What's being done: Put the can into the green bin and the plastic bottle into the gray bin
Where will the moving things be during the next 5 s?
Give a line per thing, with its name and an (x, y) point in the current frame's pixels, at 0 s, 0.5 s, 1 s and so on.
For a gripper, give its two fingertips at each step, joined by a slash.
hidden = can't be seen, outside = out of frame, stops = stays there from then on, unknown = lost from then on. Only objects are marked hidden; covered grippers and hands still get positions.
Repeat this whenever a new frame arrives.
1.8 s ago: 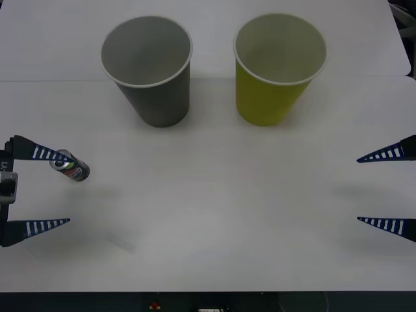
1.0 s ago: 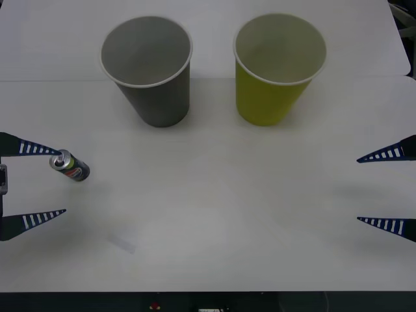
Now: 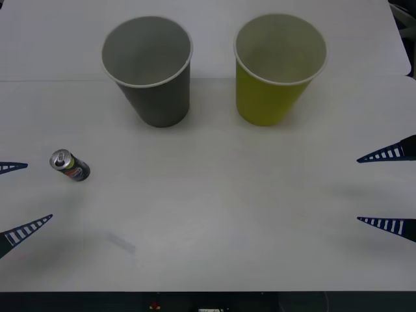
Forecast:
robot's left gripper: (47, 217)/(23, 171) (40, 220)/(10, 183) (37, 220)/(7, 191) (49, 210)/(17, 187) (64, 198)/(31, 181) (79, 185)/(47, 171) (93, 171)/(60, 159) (93, 165)/(66, 156) (82, 161)/(79, 160) (82, 162)/(80, 161) (81, 166)/(79, 164)

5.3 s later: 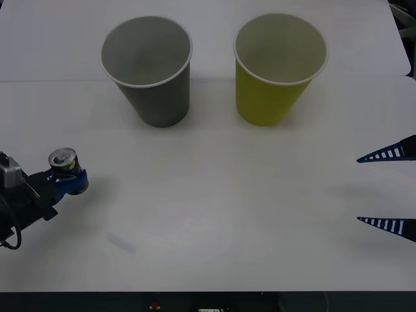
dark Pepsi can: (68, 171) (73, 161) (101, 143) (136, 112) (174, 73) (212, 33) (258, 28) (289, 28) (281, 51) (266, 88) (266, 90)
robot's left gripper: (83, 168)/(81, 166) (87, 161)/(85, 159) (115, 144)/(114, 142) (148, 116)/(146, 114) (171, 75)/(170, 73) (216, 35)/(213, 33) (268, 22)/(266, 20) (293, 28)/(290, 27) (300, 37)/(281, 23) (299, 39)/(264, 12) (260, 45)/(228, 13)

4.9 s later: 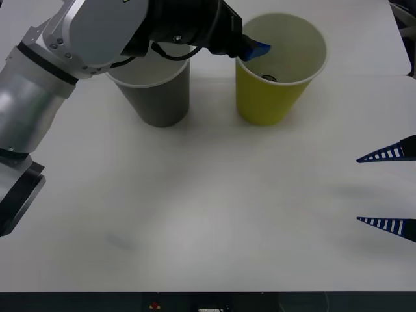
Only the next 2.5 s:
robot's left gripper: (265, 43)/(233, 12) (214, 80)/(187, 43) (154, 133)/(134, 88) (117, 175)/(103, 125) (84, 209)/(77, 155) (71, 229)/(66, 173)

